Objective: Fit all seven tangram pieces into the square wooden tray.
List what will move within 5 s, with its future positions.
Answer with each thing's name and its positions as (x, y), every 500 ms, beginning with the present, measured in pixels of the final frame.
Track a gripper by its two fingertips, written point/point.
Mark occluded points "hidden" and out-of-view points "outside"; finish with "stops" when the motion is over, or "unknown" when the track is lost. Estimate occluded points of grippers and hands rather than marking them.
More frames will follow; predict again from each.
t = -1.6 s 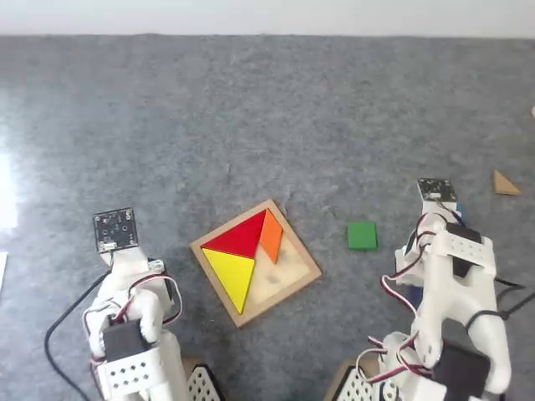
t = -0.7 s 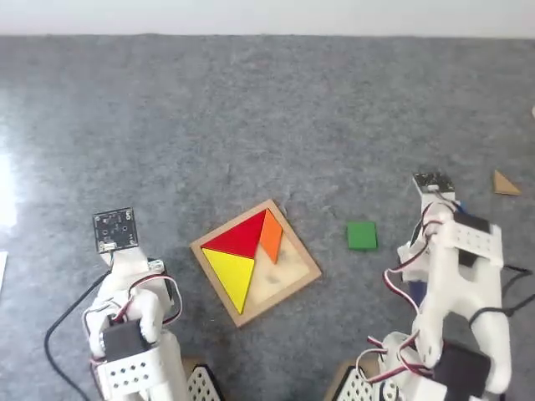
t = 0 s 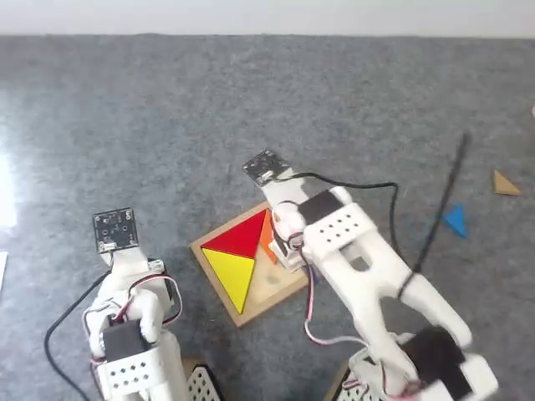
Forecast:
purple triangle piece: (312, 270) hidden hidden (294, 267) (294, 269) (295, 270) (297, 269) (286, 272) hidden hidden (289, 266)
right gripper: (297, 264)/(318, 253) (284, 262)/(304, 249) (276, 260)/(296, 246) (282, 259)/(303, 248) (284, 261)/(305, 250) (287, 267)/(308, 253) (297, 261)/(321, 249) (290, 270)/(313, 256) (280, 288)/(302, 270) (281, 292)/(302, 273) (320, 279)/(342, 262)

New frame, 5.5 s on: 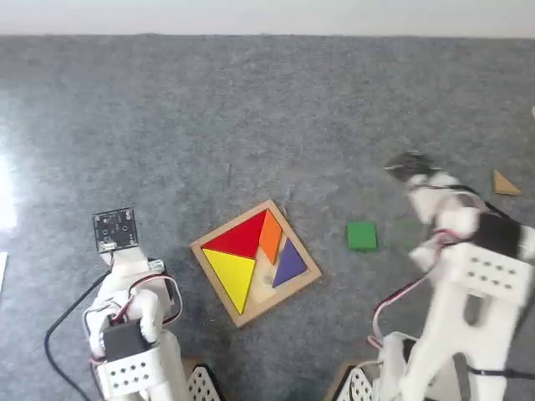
right gripper: (426, 271)/(451, 260) (465, 256)/(492, 250) (463, 262)/(490, 257) (462, 257)/(489, 252) (448, 249)/(474, 245) (442, 253)/(468, 250) (441, 255)/(467, 251) (447, 249)/(473, 245) (448, 236)/(474, 233) (453, 237)/(479, 233) (455, 238)/(481, 235)

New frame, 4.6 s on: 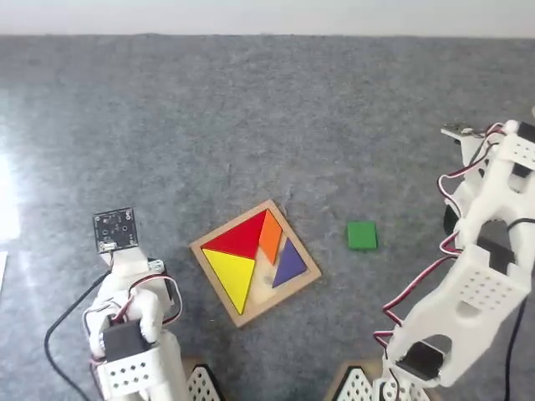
right gripper: (454, 237)/(480, 234) (455, 238)/(481, 235) (457, 239)/(483, 235) (458, 239)/(484, 235) (459, 236)/(485, 233) (463, 228)/(489, 225) (468, 220)/(494, 216) (471, 215)/(497, 211) (469, 218)/(495, 215) stops

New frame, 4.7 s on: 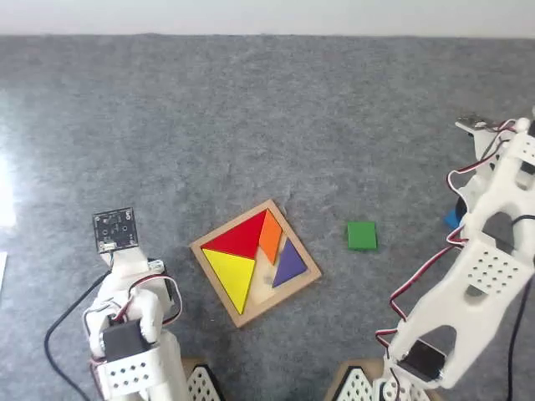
right gripper: (466, 224)/(492, 221) (468, 219)/(494, 216) (470, 215)/(496, 211) (472, 215)/(498, 211) (474, 224)/(500, 220) (476, 232)/(502, 228) (476, 236)/(502, 232) (473, 234)/(499, 230) (449, 228)/(475, 224) (428, 231)/(454, 227) (408, 236)/(434, 231)

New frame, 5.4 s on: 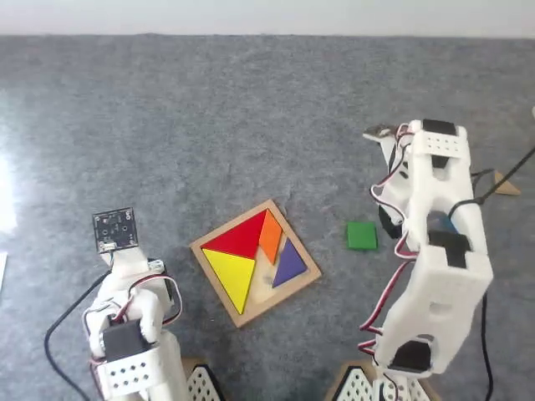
right gripper: (393, 240)/(419, 235) (381, 251)/(407, 246) (378, 251)/(405, 246) (374, 250)/(401, 245) (367, 241)/(394, 236) (376, 236)/(403, 232) (385, 231)/(413, 228) (396, 225)/(424, 223) (408, 220)/(435, 218) (429, 228)/(456, 226) (438, 221)/(465, 218)

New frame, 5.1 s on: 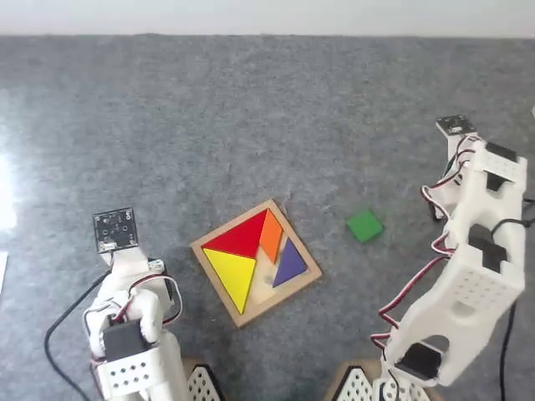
right gripper: (439, 219)/(466, 216) (445, 222)/(471, 219) (444, 225)/(470, 222) (444, 228)/(470, 224) (444, 229)/(470, 225) (442, 229)/(468, 223) (438, 227)/(465, 219) (437, 228)/(465, 217) (442, 229)/(467, 217) (438, 227)/(459, 216) (426, 225)/(446, 215)

